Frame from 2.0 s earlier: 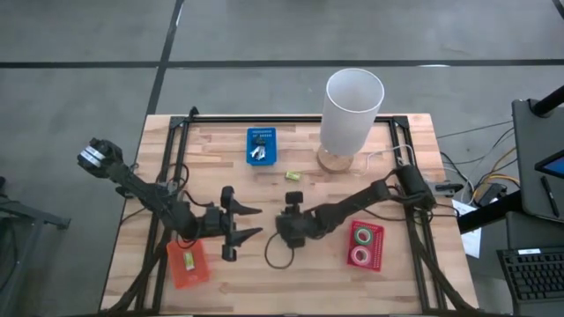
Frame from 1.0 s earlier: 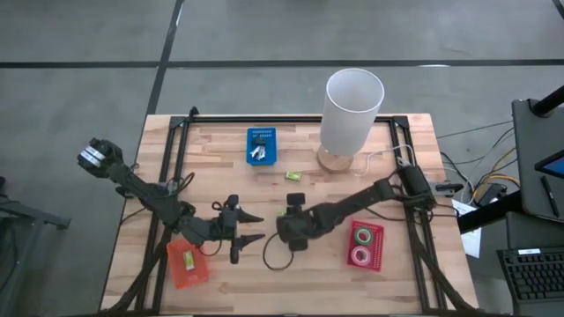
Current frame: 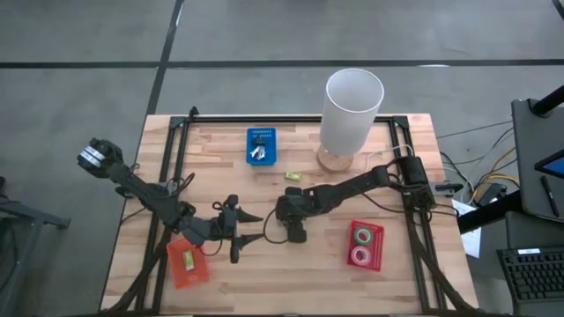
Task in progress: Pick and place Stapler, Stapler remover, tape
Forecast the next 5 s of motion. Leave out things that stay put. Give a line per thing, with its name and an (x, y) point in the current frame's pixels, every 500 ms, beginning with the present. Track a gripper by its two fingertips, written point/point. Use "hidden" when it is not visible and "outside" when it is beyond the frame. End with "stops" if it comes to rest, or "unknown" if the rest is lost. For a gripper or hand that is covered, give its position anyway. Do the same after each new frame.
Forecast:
robot's left gripper: (262, 220)/(264, 234) (262, 220)/(263, 235) (263, 234)/(260, 249) (270, 239)/(267, 253) (281, 239)/(280, 252) (282, 239)/(281, 249) (281, 243)/(281, 246) (269, 245)/(269, 246) (272, 232)/(272, 243) (271, 230)/(269, 243) (276, 232)/(274, 244)
robot's right gripper: (285, 227)/(284, 217) (285, 226)/(284, 220) (285, 238)/(283, 233) (283, 249)/(280, 244) (279, 249)/(276, 244) (279, 248)/(276, 243) (284, 249)/(280, 242) (302, 254)/(298, 245) (312, 262)/(309, 254) (313, 257)/(309, 248) (313, 252)/(309, 244)

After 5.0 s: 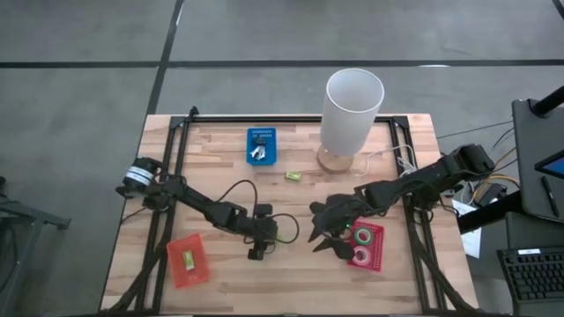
small green stapler: (271, 240) hidden (239, 241) hidden hidden hidden hidden hidden (183, 247) stops
robot's left gripper: (276, 232)/(274, 244) (275, 235)/(274, 241) (251, 236)/(251, 242) (211, 251)/(212, 257) (189, 254)/(192, 261) (186, 245)/(192, 254) (206, 241)/(209, 252) (248, 211)/(249, 225) (279, 182)/(279, 194) (296, 170)/(296, 181) (293, 166)/(294, 176)
robot's right gripper: (313, 252)/(309, 244) (312, 250)/(309, 243) (313, 250)/(309, 243) (312, 250)/(309, 244) (311, 249)/(308, 245) (310, 249)/(308, 245) (310, 249)/(307, 245) (309, 251)/(306, 247) (313, 260)/(310, 255) (314, 265)/(312, 262) (315, 267)/(313, 264)

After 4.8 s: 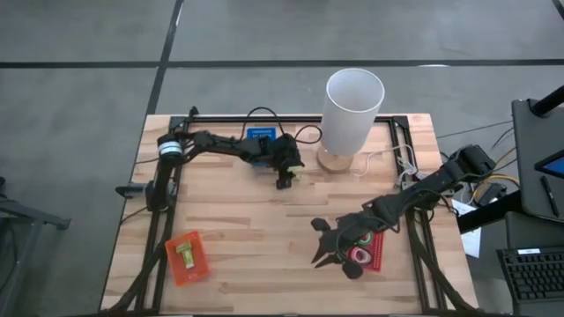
small green stapler: (293, 173) (291, 177) (291, 179) (291, 179) (291, 183) (292, 185) (278, 202) (245, 235) (214, 257) (199, 262) (198, 262)
robot's left gripper: (294, 166)/(294, 175) (293, 168)/(293, 178) (288, 172)/(288, 182) (290, 173)/(289, 183) (290, 178)/(289, 188) (290, 183)/(290, 188) (280, 196)/(280, 201) (243, 234)/(243, 238) (201, 260)/(201, 260) (187, 256)/(189, 259) (193, 239)/(197, 246)
robot's right gripper: (315, 268)/(313, 264) (315, 267)/(313, 264) (314, 266)/(312, 263) (312, 263)/(310, 260) (312, 263)/(310, 260) (312, 263)/(310, 260) (312, 262)/(311, 260) (315, 262)/(313, 259) (313, 261)/(311, 259) (311, 260)/(309, 257) (308, 254)/(307, 251)

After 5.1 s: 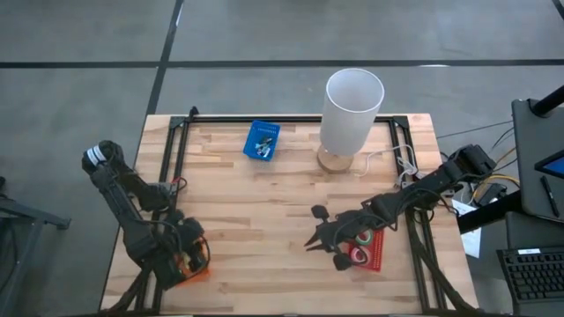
robot's left gripper: (202, 234)/(206, 241) (256, 227)/(256, 227) (266, 197)/(266, 197) (239, 187)/(239, 187) (223, 187)/(223, 188) stops
robot's right gripper: (307, 251)/(306, 248) (300, 231)/(300, 230) (303, 209)/(303, 209) (336, 197)/(336, 197) (354, 193)/(354, 193) (357, 191)/(357, 191) stops

